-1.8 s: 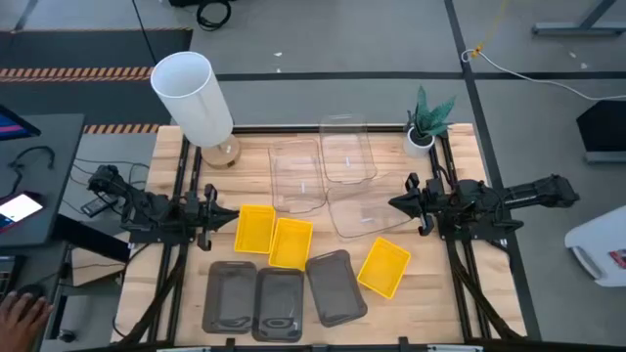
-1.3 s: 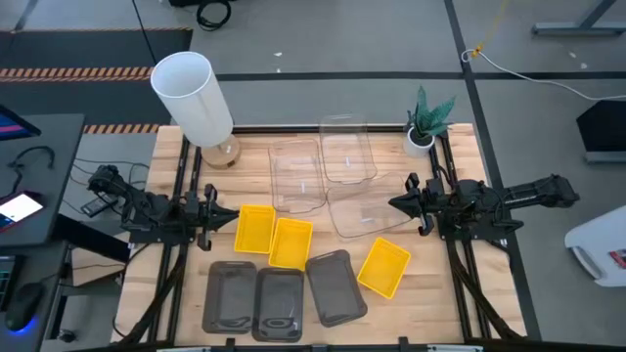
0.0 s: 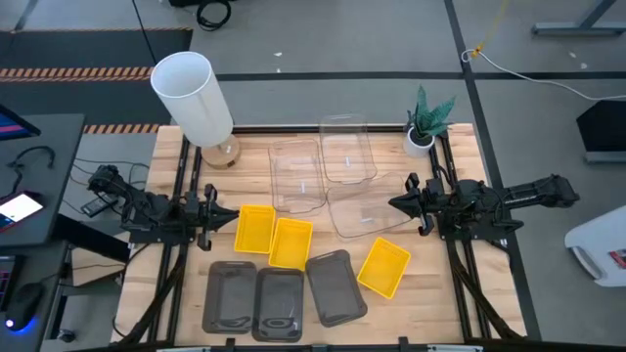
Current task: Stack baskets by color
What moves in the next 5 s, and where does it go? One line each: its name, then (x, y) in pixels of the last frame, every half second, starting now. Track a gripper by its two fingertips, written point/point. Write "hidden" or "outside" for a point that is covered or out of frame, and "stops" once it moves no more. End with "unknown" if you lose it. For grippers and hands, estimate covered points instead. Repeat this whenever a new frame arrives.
clear plastic basket: (371, 205) (371, 205) (371, 205) (371, 205) (371, 205) (371, 205) (371, 205) (371, 205) (371, 204) (370, 198) (371, 188)
clear plastic basket: (347, 150) (347, 150) (347, 150) (347, 150) (347, 150) (347, 150) (347, 150) (347, 150) (345, 149) (333, 149) (320, 150)
clear plastic basket: (297, 176) (297, 176) (297, 176) (297, 176) (297, 176) (297, 176) (297, 176) (297, 176) (296, 176) (283, 177) (266, 179)
yellow basket: (254, 229) (254, 229) (254, 229) (254, 229) (254, 229) (254, 229) (254, 229) (254, 229) (254, 229) (249, 231) (243, 234)
robot's right gripper: (388, 201)/(388, 201) (392, 189)/(392, 189) (400, 182)/(400, 181) (381, 183)/(381, 183) (363, 189)/(365, 186) (346, 204)/(348, 200) (338, 215)/(341, 210) (330, 224)/(337, 215) (332, 230)/(337, 222) (342, 227)/(342, 227) (354, 227)/(354, 226)

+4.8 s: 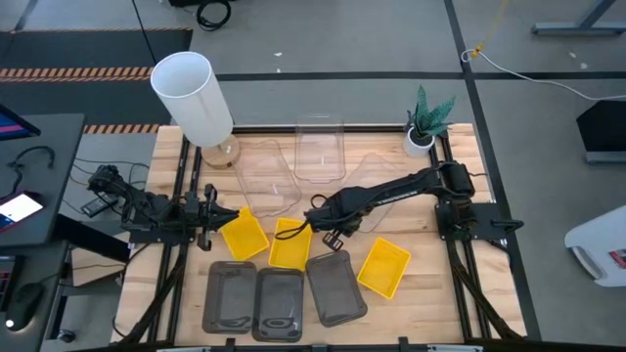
clear plastic basket: (368, 193) (375, 181) (359, 152) (339, 136) (323, 131) (331, 142) (356, 161) stops
clear plastic basket: (320, 150) (320, 150) (320, 150) (320, 150) (320, 150) (329, 150) (354, 166) stops
robot's right gripper: (348, 229)/(349, 229) (358, 218)/(359, 218) (349, 202)/(349, 202) (335, 182)/(335, 182) (327, 171)/(327, 171) (335, 179)/(335, 179) (355, 198)/(355, 197) (356, 200)/(357, 199) (356, 205)/(358, 196) (346, 206)/(347, 195) (336, 196)/(339, 185)

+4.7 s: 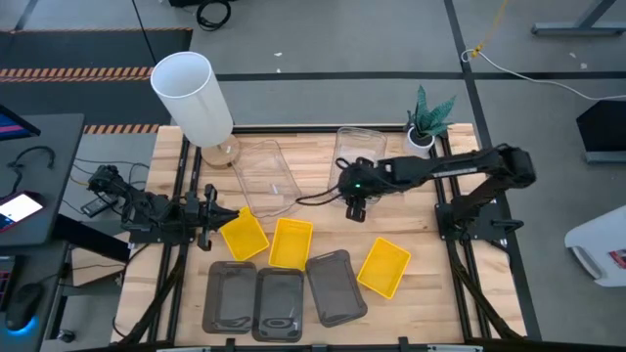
robot's left gripper: (239, 214)/(239, 216) (239, 214)/(239, 216) (234, 209)/(234, 211) (239, 217)/(238, 219) (253, 228)/(253, 234) (260, 232)/(261, 241) (267, 235)/(268, 244) (276, 222)/(279, 230) (280, 207)/(283, 214) (279, 208)/(281, 214) (280, 213)/(280, 214)
robot's right gripper: (342, 199)/(344, 189) (333, 199)/(335, 188) (336, 190)/(337, 177) (336, 187)/(337, 175) (346, 174)/(349, 162) (358, 179)/(360, 167) (363, 180)/(365, 168) stops

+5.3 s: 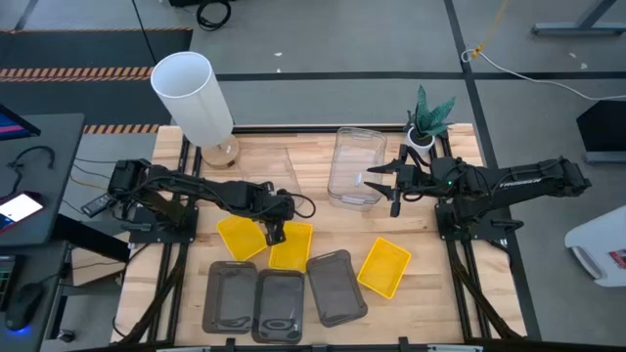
clear plastic basket: (357, 165) (357, 165) (357, 165) (354, 166) (350, 167) (346, 168) (342, 168) (338, 167) stops
clear plastic basket: (357, 168) (357, 168) (357, 168) (354, 169) (350, 170) (346, 171) (342, 171) (338, 170) stops
clear plastic basket: (269, 182) (285, 158) (318, 144) (329, 147) (336, 153) (343, 158) (341, 161) (338, 163) stops
robot's left gripper: (281, 216)/(282, 217) (294, 198)/(294, 198) (319, 189)/(319, 189) (338, 183)/(338, 183) (346, 186)/(346, 186) (331, 194)/(331, 194) (323, 195)/(323, 198) (322, 186)/(320, 196) (297, 208)/(295, 218) (275, 216)/(274, 225) (254, 214)/(253, 224)
robot's right gripper: (363, 182)/(365, 171) (363, 182)/(365, 171) (367, 177)/(370, 167) (383, 170)/(388, 161) (383, 171)/(388, 162) (383, 171)/(388, 162) (383, 171)/(388, 162) (382, 172)/(387, 163) (371, 179)/(375, 169) (360, 184)/(363, 174) (356, 185)/(359, 174)

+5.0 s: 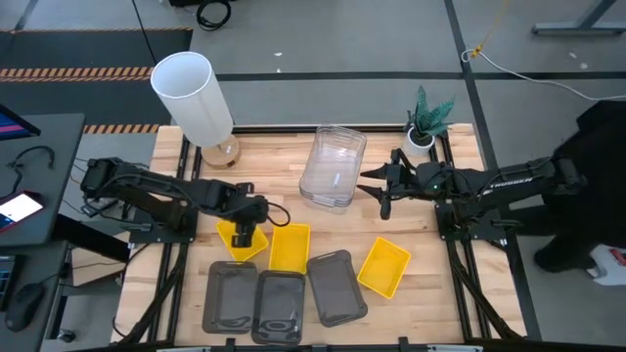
yellow basket: (242, 235) (242, 235) (242, 235) (245, 231) (256, 222) (270, 229) (278, 238) (280, 236) (274, 211) (269, 221) (268, 223)
yellow basket: (290, 248) (290, 248) (290, 248) (290, 248) (291, 247) (291, 247) (288, 247) (284, 243) (274, 221) (269, 227) (269, 228)
robot's left gripper: (255, 215)/(254, 224) (254, 215)/(251, 224) (255, 218)/(251, 226) (250, 217)/(250, 218) (264, 205)/(264, 205) (286, 219)/(286, 219) (290, 227)/(289, 227) (290, 221)/(289, 221) (284, 203)/(283, 203) (278, 217)/(278, 217) (281, 220)/(274, 222)

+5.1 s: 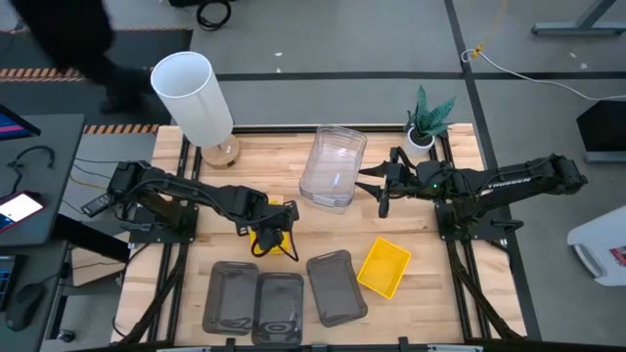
yellow basket: (268, 223) (267, 226) (260, 230) stops
yellow basket: (383, 267) (383, 267) (383, 267) (383, 267) (383, 267) (383, 267) (383, 267) (383, 267) (384, 267) (386, 263) (394, 253)
robot's left gripper: (281, 220)/(273, 223) (281, 221)/(276, 223) (273, 226)/(272, 226) (271, 227)/(270, 228) (280, 223)/(271, 227) (264, 224)/(261, 226) (256, 228)/(255, 230) (255, 221)/(255, 222) (256, 221)/(256, 223) (256, 212)/(256, 220) (262, 211)/(264, 221)
robot's right gripper: (355, 183)/(357, 172) (355, 183)/(357, 172) (355, 183)/(357, 172) (355, 182)/(357, 172) (355, 183)/(357, 172) (353, 192)/(355, 182) (351, 198)/(354, 189) (373, 234)/(376, 226) (387, 247)/(392, 235) (393, 247)/(395, 242) (401, 228)/(402, 227)

